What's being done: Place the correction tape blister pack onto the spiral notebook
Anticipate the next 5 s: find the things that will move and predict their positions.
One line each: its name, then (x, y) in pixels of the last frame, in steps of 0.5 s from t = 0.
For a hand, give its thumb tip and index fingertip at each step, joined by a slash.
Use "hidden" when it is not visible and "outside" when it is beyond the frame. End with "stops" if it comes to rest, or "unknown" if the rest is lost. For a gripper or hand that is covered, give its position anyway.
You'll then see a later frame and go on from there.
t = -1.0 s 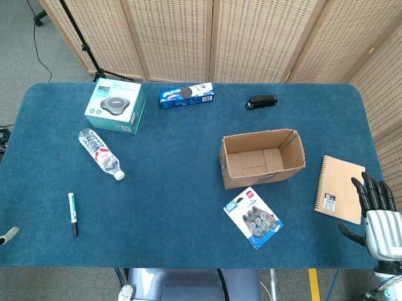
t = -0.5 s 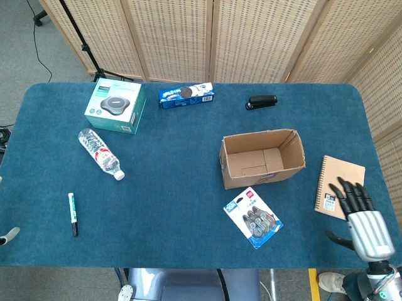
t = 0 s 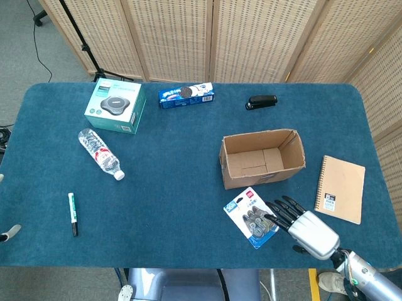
correction tape blister pack: (253, 218) (253, 218) (253, 218) (254, 217) (275, 211) (334, 196) (342, 178) (300, 163) (277, 170) (280, 173) (267, 165)
right robot hand: (294, 248)/(265, 216) (278, 236)/(250, 209) (267, 234)/(243, 211) (264, 232)/(242, 212) (289, 228)/(266, 205) (347, 219)/(326, 187) (355, 203)/(334, 166) (313, 184)/(288, 149) (289, 185)/(263, 156) (289, 185)/(271, 157) (282, 178)/(268, 139)
left robot hand: (19, 226)/(2, 176) (20, 224)/(3, 174) (21, 224)/(4, 174) (21, 224)/(4, 174) (22, 224)/(6, 174) (24, 224)/(8, 174) (23, 223)/(7, 173) (24, 219)/(8, 169) (24, 217)/(9, 168) (26, 216)/(12, 168) (26, 217)/(13, 168)

